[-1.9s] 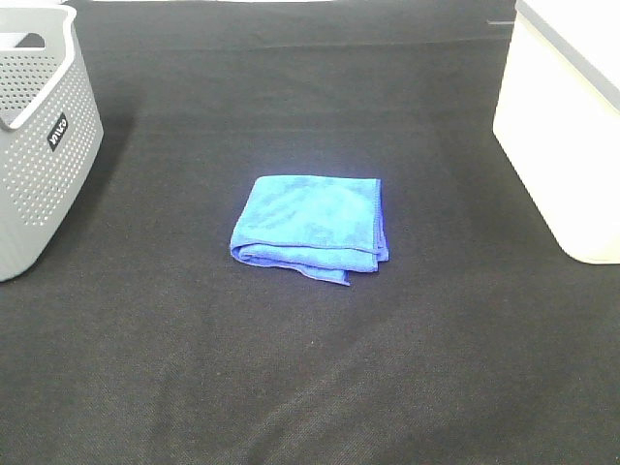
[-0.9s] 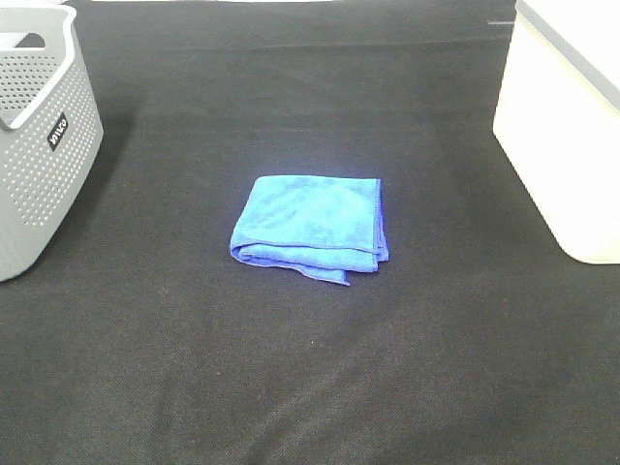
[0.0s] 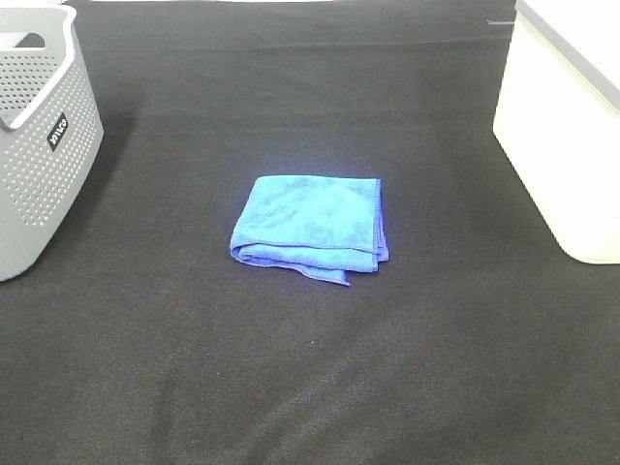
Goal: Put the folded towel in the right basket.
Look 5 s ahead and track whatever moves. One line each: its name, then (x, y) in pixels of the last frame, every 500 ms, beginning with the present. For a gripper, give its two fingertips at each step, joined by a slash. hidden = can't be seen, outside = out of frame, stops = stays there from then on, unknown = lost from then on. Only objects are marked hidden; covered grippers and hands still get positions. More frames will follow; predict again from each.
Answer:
folded blue towel: (310, 226) (310, 226) (310, 226) (310, 226) (310, 226) (310, 226) (310, 226) (310, 226) (295, 227) (288, 176) (304, 63)
black robot gripper: outside outside outside outside outside outside (390, 102)/(462, 139) (364, 176)/(426, 210) (314, 208)/(369, 230) (282, 162)/(325, 172) (306, 45)/(337, 51)

